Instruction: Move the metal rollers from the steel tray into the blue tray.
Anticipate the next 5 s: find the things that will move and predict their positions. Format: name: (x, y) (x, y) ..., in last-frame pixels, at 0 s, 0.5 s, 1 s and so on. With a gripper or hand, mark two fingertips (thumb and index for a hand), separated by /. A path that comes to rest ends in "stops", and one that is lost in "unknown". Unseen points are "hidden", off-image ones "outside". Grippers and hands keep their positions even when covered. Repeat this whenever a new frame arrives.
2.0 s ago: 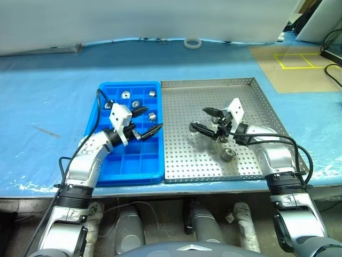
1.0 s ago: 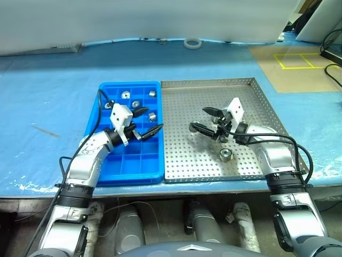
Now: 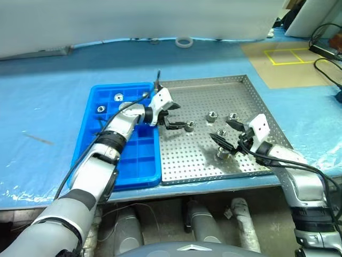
metal roller: (190, 126) (186, 125) (185, 114) (162, 102) (132, 118) (107, 126) hidden hidden (95, 138) (90, 143) (78, 152)
metal roller: (212, 117) (207, 115) (209, 115) hidden hidden hidden hidden (221, 119) (211, 116) (206, 114) (195, 112)
metal roller: (221, 134) (217, 133) (218, 132) (224, 136) hidden hidden (237, 143) (228, 138) (220, 134) (216, 132) (205, 129)
metal roller: (223, 153) (218, 151) (220, 150) (227, 154) (234, 158) (237, 161) (238, 161) (230, 156) (222, 152) (218, 149) (210, 146)
metal roller: (233, 118) (228, 116) (230, 115) hidden hidden hidden hidden hidden (232, 117) (227, 115) (214, 110)
metal roller: hidden (246, 133) (247, 132) hidden hidden hidden hidden hidden (250, 134) (245, 131) (233, 125)
left gripper: (181, 107)/(188, 125) (184, 118)/(190, 138) (185, 108)/(192, 119) (161, 97)/(173, 102) (129, 113)/(141, 117) (104, 123)/(115, 124) (108, 110)/(136, 111) (162, 92)/(178, 104) (192, 97)/(205, 111) (201, 100)/(216, 112) (196, 106)/(206, 110)
right gripper: (226, 121)/(209, 134) (233, 126)/(215, 138) (229, 118)/(212, 130) (198, 102)/(185, 116) (175, 106)/(168, 123) (163, 110)/(159, 129) (172, 108)/(166, 126) (213, 110)/(201, 125) (241, 116)/(223, 129) (251, 118)/(230, 130) (256, 122)/(234, 133)

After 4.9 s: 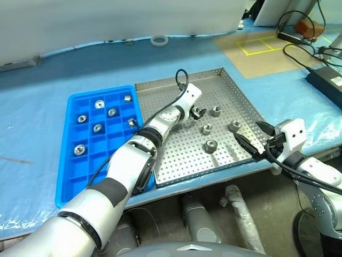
metal roller: (80, 150) (72, 157) (71, 160) (71, 159) hidden (120, 130) (120, 130) (120, 129) (123, 123) hidden (99, 132)
metal roller: (196, 112) (190, 112) (187, 111) (183, 92) (151, 102) (124, 134) (112, 148) (110, 155) (113, 152) hidden (95, 165)
metal roller: (207, 129) (199, 126) (198, 127) (204, 128) (225, 137) hidden hidden hidden hidden (228, 138) (225, 134)
metal roller: (211, 146) (204, 143) (203, 143) (208, 145) (231, 155) (243, 165) (242, 165) (242, 165) (242, 162) (230, 155) (227, 153)
metal roller: (216, 111) (207, 108) (206, 108) (206, 108) hidden (261, 129) (260, 130) (259, 129) hidden hidden (236, 117)
metal roller: (235, 126) (226, 122) (224, 122) (225, 121) hidden (280, 152) (279, 153) (279, 153) (283, 154) hidden (254, 135)
left gripper: (197, 106)/(207, 110) (192, 107)/(201, 111) (187, 107)/(192, 111) (182, 88)/(193, 93) (149, 98)/(162, 103) (118, 130)/(134, 134) (105, 145)/(121, 147) (105, 151)/(122, 153) (129, 131)/(145, 138) (183, 102)/(195, 115) (210, 116)/(218, 132)
right gripper: (255, 122)/(233, 133) (259, 123)/(236, 133) (259, 119)/(236, 130) (224, 111)/(207, 124) (184, 107)/(175, 124) (164, 115)/(161, 134) (162, 116)/(160, 136) (165, 115)/(162, 134) (180, 110)/(173, 127) (211, 110)/(198, 124) (241, 122)/(223, 133)

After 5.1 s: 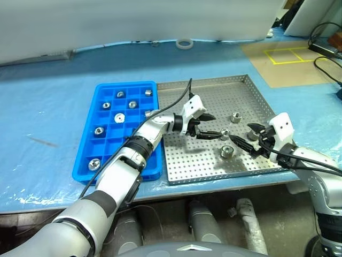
metal roller: (99, 132) (84, 140) (71, 148) (86, 139) hidden hidden (120, 124) hidden (114, 125) hidden hidden
metal roller: (95, 165) (83, 176) (72, 186) hidden hidden hidden hidden (111, 156) (107, 157) hidden hidden
metal roller: (224, 134) (212, 130) (201, 127) (175, 119) (148, 114) (131, 128) (128, 138) (130, 138) hidden hidden hidden
metal roller: (227, 152) (215, 148) (205, 145) (217, 150) (236, 159) (247, 167) (245, 167) (244, 167) (241, 163) (221, 149) (196, 132)
metal roller: (236, 117) (222, 113) (208, 108) hidden hidden hidden hidden hidden (254, 127) hidden hidden
metal roller: (254, 135) (240, 128) (227, 122) hidden hidden hidden hidden hidden hidden hidden hidden
left gripper: (216, 118)/(223, 135) (212, 122)/(218, 135) (206, 123)/(212, 130) (179, 113)/(187, 120) (150, 107)/(160, 114) (132, 120)/(144, 124) (127, 131)/(138, 135) (132, 116)/(151, 126) (161, 109)/(175, 127) (161, 114)/(174, 133) (145, 115)/(160, 132)
right gripper: (247, 124)/(228, 135) (257, 130)/(237, 140) (261, 132)/(240, 141) (224, 120)/(210, 133) (189, 112)/(182, 128) (177, 115)/(173, 133) (176, 115)/(172, 133) (187, 116)/(181, 132) (212, 134)/(206, 151) (210, 135)/(203, 150) (188, 123)/(183, 135)

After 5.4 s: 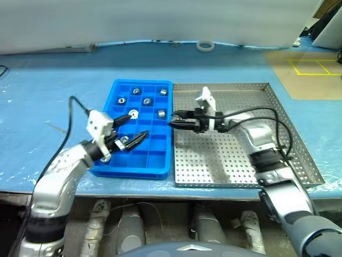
metal roller: hidden (125, 121) (127, 120) hidden (104, 127) (99, 130) (97, 131) (97, 131) (99, 130) hidden (110, 124)
metal roller: (105, 157) (114, 151) (118, 150) (111, 153) hidden hidden hidden hidden hidden hidden hidden
metal roller: (125, 141) (134, 137) (137, 136) (131, 138) hidden hidden hidden hidden hidden hidden (122, 140)
metal roller: (177, 119) (157, 119) (158, 125) (150, 127) hidden hidden hidden hidden hidden (142, 128) (143, 128)
metal roller: hidden (267, 134) (269, 135) hidden hidden (235, 118) (195, 129) (183, 141) (184, 144) (190, 145) (176, 112)
left gripper: (131, 116)/(149, 131) (113, 127)/(134, 140) (115, 125)/(136, 138) (137, 118)/(153, 134) (156, 115)/(169, 133) (165, 115)/(176, 133) (167, 115)/(178, 133) (167, 115)/(178, 133) (160, 117)/(172, 135) (146, 119)/(160, 135) (129, 120)/(146, 135)
right gripper: (172, 114)/(167, 124) (152, 113)/(148, 124) (154, 108)/(148, 124) (188, 101)/(176, 115) (219, 105)/(203, 115) (232, 110)/(216, 118) (235, 110)/(218, 119) (234, 110)/(216, 120) (206, 116)/(194, 131) (189, 134)/(183, 149) (168, 106)/(165, 117)
human hand: outside outside outside outside (289, 122)/(275, 111) (249, 117)/(237, 115) (202, 130)/(187, 125) (206, 108)/(189, 100) outside outside outside

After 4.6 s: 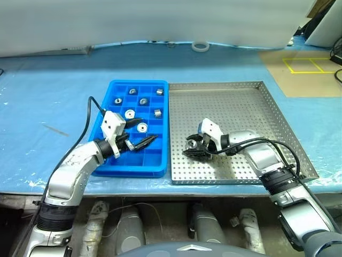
metal roller: hidden (110, 124) (125, 119) (130, 118) hidden hidden hidden (94, 132) (95, 131) (104, 127) (112, 124)
metal roller: hidden (122, 140) (135, 135) (139, 134) (135, 136) (131, 137) hidden hidden hidden hidden hidden
metal roller: (142, 128) (143, 128) (156, 126) (161, 125) (156, 126) (152, 126) hidden hidden (130, 132) (138, 130) (145, 128)
metal roller: (191, 145) (172, 104) (152, 121) (155, 140) (151, 147) (146, 153) (136, 157) (128, 161) (127, 161) (134, 158) (140, 156)
metal roller: hidden hidden (284, 158) (289, 162) hidden hidden hidden (252, 134) (223, 110) (189, 106) (178, 120)
left gripper: (143, 119)/(158, 135) (125, 120)/(143, 135) (97, 134)/(121, 145) (95, 130)/(119, 141) (114, 123)/(135, 136) (133, 116)/(150, 132) (155, 115)/(167, 132) (170, 117)/(180, 135) (159, 117)/(171, 134) (139, 119)/(154, 135) (131, 121)/(147, 137)
right gripper: (186, 138)/(182, 153) (164, 99)/(160, 109) (146, 116)/(143, 126) (146, 138)/(148, 149) (160, 124)/(158, 138) (175, 111)/(169, 127) (210, 114)/(200, 125) (241, 127)/(231, 133) (219, 105)/(210, 111) (186, 102)/(179, 109) (174, 116)/(169, 125)

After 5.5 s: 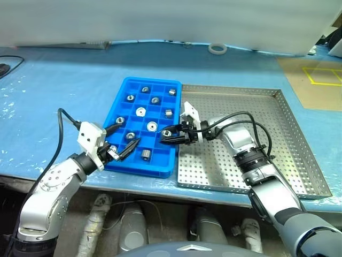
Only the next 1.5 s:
metal roller: (120, 122) (117, 122) (112, 124) (110, 125)
metal roller: (152, 127) (149, 127) (145, 128) (143, 128)
metal roller: (146, 154) (143, 155) (140, 156) (138, 156)
metal roller: (167, 134) (161, 141) (157, 142) (154, 142)
left gripper: (123, 123)/(141, 138) (132, 117)/(149, 132) (143, 110)/(159, 125) (149, 105)/(164, 119)
right gripper: (161, 130)/(159, 141) (173, 120)/(169, 133) (191, 107)/(181, 119) (204, 101)/(191, 112)

